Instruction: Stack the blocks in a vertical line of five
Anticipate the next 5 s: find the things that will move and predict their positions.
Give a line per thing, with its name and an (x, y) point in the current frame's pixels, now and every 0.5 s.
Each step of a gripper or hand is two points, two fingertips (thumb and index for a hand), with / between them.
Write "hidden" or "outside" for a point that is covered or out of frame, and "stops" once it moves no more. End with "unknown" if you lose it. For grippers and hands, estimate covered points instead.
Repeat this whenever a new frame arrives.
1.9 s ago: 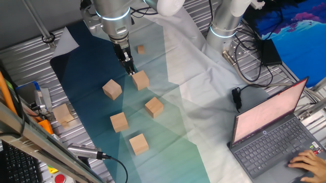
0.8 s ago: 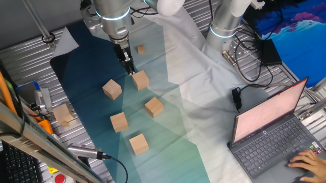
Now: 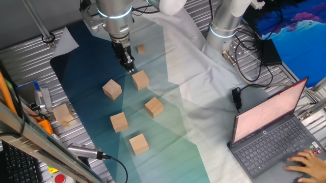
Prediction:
hand on the right: (298, 180)/(284, 168) (302, 181)/(287, 170) (301, 180)/(286, 168) (301, 180)/(287, 169) (301, 180)/(287, 169) (301, 180)/(287, 169) (301, 180)/(287, 169) (301, 180)/(287, 169) (301, 180)/(287, 168) (301, 180)/(287, 168) (303, 181)/(290, 170)
gripper: (129, 72)/(121, 62) (124, 68)/(122, 65) (120, 67)/(120, 67) (115, 69)/(115, 69) (112, 71)/(112, 71) (112, 72)/(112, 72) (110, 76)/(109, 75) (112, 83)/(107, 77) (114, 87)/(103, 75) stops

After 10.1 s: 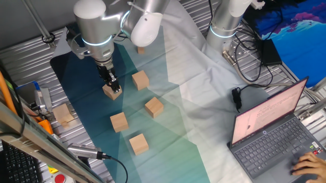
wooden cube: (112, 89) (112, 89) (111, 88) (113, 86) (114, 84) (113, 78) (114, 76) stops
gripper: (116, 92)/(106, 81) (115, 93)/(107, 82) (114, 92)/(108, 83) (114, 90)/(109, 82) (116, 87)/(111, 78) (115, 80)/(110, 71) (117, 79)/(111, 70) stops

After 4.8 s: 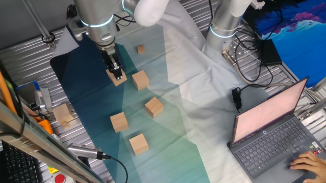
wooden cube: (116, 76) (116, 76) (116, 76) (117, 75) (121, 74) (122, 74) (122, 74) (122, 74) (124, 73) (130, 72) (135, 72)
hand on the right: (304, 181)/(290, 168) (304, 181)/(291, 168) (304, 181)/(291, 168) (304, 181)/(291, 169) (304, 181)/(291, 170) (304, 181)/(290, 170) (300, 179)/(288, 167) (298, 178)/(286, 165) (298, 177)/(286, 165) (300, 175)/(288, 161) (299, 176)/(287, 163)
hand on the left: outside outside outside outside outside outside outside outside (285, 182)/(270, 174) (281, 177)/(261, 162) (280, 175)/(261, 158)
gripper: (119, 78)/(113, 69) (119, 78)/(113, 69) (119, 78)/(113, 69) (119, 78)/(114, 69) (124, 76)/(118, 67) (125, 76)/(119, 67) (125, 76)/(119, 67) (125, 76)/(118, 67) (128, 75)/(121, 67) (134, 74)/(129, 66) (139, 74)/(134, 65)

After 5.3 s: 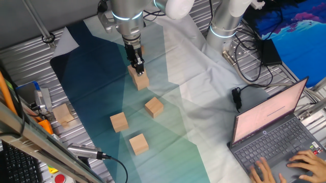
hand on the left: (280, 174)/(262, 158) (277, 173)/(254, 160) (279, 174)/(255, 158) (281, 175)/(259, 159) (282, 176)/(262, 161) outside outside outside outside outside outside

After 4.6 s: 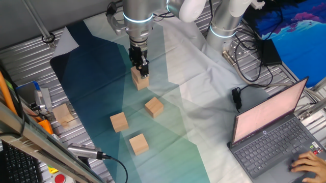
gripper: (143, 77)/(135, 66) (138, 74)/(129, 62) (130, 82)/(122, 71) (121, 88)/(119, 84) (120, 85)/(120, 85) stops

